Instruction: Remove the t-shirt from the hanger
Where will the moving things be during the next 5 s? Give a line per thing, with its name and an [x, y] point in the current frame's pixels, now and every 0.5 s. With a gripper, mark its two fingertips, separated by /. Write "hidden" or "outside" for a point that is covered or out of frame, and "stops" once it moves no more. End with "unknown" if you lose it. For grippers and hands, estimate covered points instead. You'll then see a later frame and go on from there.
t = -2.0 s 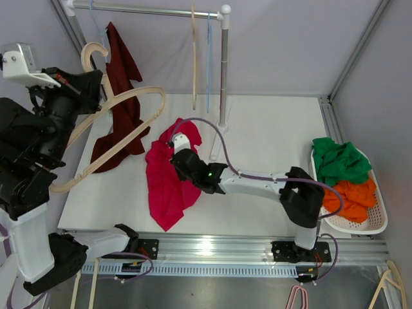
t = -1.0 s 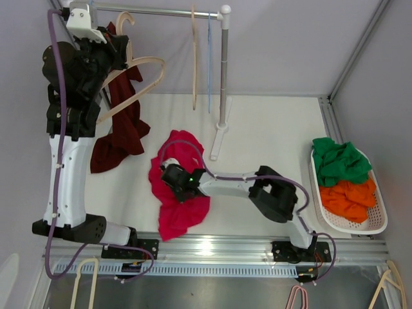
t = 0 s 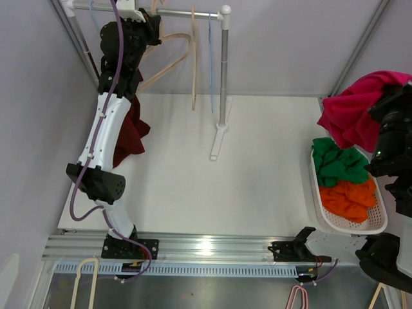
bright red t-shirt: [363, 108] [364, 119] [345, 100] [346, 90] [346, 118] [338, 160] [340, 169] [343, 173] [346, 178] stops
beige plastic hanger: [158, 52] [165, 51] [170, 51] [172, 51] [176, 52] [176, 54] [174, 54] [174, 53] [172, 57] stops
robot's left gripper: [159, 17]/[159, 17] [168, 15]/[168, 15] [173, 18]/[173, 18] [175, 18]/[175, 18] [178, 18]/[178, 18] [178, 19]/[178, 19] [172, 23]/[173, 23] [161, 12]/[175, 13] outside outside [88, 31]/[112, 24]
robot's right gripper: [395, 83]/[395, 83] outside [377, 64]/[378, 64] [379, 45]/[380, 45] [382, 100]/[382, 100] [352, 167]/[352, 168] [349, 184]/[350, 186] [352, 165]/[359, 183] [367, 139]/[377, 161] [328, 107]/[347, 125] [304, 97]/[329, 110]

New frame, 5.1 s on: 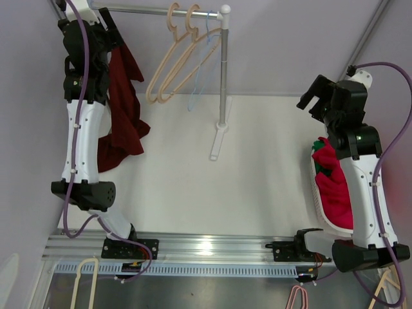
dark maroon t-shirt: [122, 108] [122, 108] [122, 106] [126, 99] [137, 93] [135, 116] [124, 129] [128, 130] [135, 137] [149, 154] [158, 166]
blue wire hanger: [105, 57] [105, 57] [106, 55] [111, 50] [117, 45] [105, 56] [90, 68] [92, 74] [96, 73] [104, 71] [101, 68]
robot's left gripper: [88, 32]/[112, 25] [89, 37]/[106, 31] [103, 35]/[103, 35] [113, 23]/[113, 23] [114, 10]/[114, 10] [98, 18]/[98, 18] [75, 39]/[75, 39] [79, 50]/[79, 50] [79, 48]/[79, 48] [94, 47]/[94, 47] [95, 36]/[95, 36]
robot's right gripper: [304, 97]/[328, 109] [291, 96]/[314, 106] [288, 95]/[311, 106] [288, 96]/[311, 105] [277, 97]/[303, 103] [219, 126]/[238, 112] [157, 166]/[168, 143] [131, 154]/[145, 134] [140, 140]/[140, 140] [183, 167]/[183, 167] [189, 190]/[189, 190]

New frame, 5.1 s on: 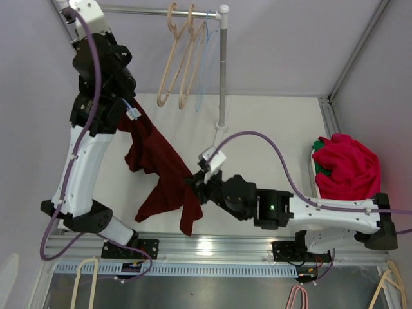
dark maroon t-shirt: [160, 169] [156, 175] [157, 175] [158, 176] [193, 195] [214, 177] [227, 165] [238, 154] [291, 108] [308, 101] [318, 104]
blue wire hanger: [100, 68] [45, 129] [45, 129] [57, 116] [78, 90] [86, 71] [98, 58] [108, 57] [115, 56] [120, 55] [121, 61]
robot's left gripper: [93, 40]/[93, 40] [14, 78]/[14, 78] [36, 70]/[36, 70] [48, 63]/[48, 63] [73, 44]/[73, 44] [76, 40]/[76, 40] [71, 2]/[71, 2] [70, 6]/[70, 6] [81, 10]/[81, 10] [114, 15]/[114, 15] [121, 24]/[121, 24]
robot's right gripper: [185, 178]/[185, 178] [158, 170]/[158, 170] [146, 176]/[163, 163] [163, 176]/[164, 175] [203, 182]/[206, 180] [233, 145]/[236, 143] [230, 149]/[233, 147] [242, 141]/[245, 140] [315, 84]/[319, 85] [319, 82]/[324, 82] [350, 86]/[355, 88]

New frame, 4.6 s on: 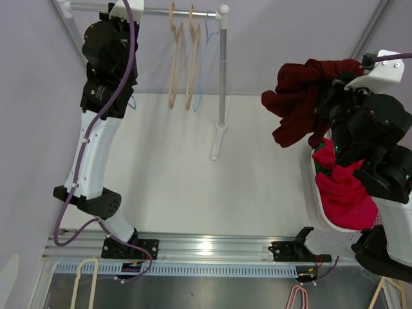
dark maroon t-shirt: [309, 100] [320, 104] [316, 102] [335, 101] [350, 118] [343, 146] [332, 167] [335, 173] stops
blue wire hanger: [120, 55] [121, 62] [128, 58] [138, 55] [152, 57] [160, 58] [162, 58] [159, 58] stops
robot's left gripper: [116, 15]/[116, 15] [121, 25]/[121, 25] [131, 24]/[131, 24] [135, 16]/[135, 16] [153, 30]/[153, 30] [152, 36]/[161, 37] [128, 24]/[154, 24] [102, 23]/[130, 16] [113, 32]/[141, 24] [115, 44]/[142, 38] [121, 117]/[145, 114]
robot's right gripper: [326, 81]/[331, 82] [348, 87]/[353, 88] [326, 81]/[330, 82] [363, 84]/[367, 86] [380, 96]/[384, 99] [364, 131]/[367, 134] [351, 174]/[353, 177] [340, 188]/[341, 191] [358, 162]/[363, 182] [351, 133]/[364, 159] [295, 121]/[321, 133]

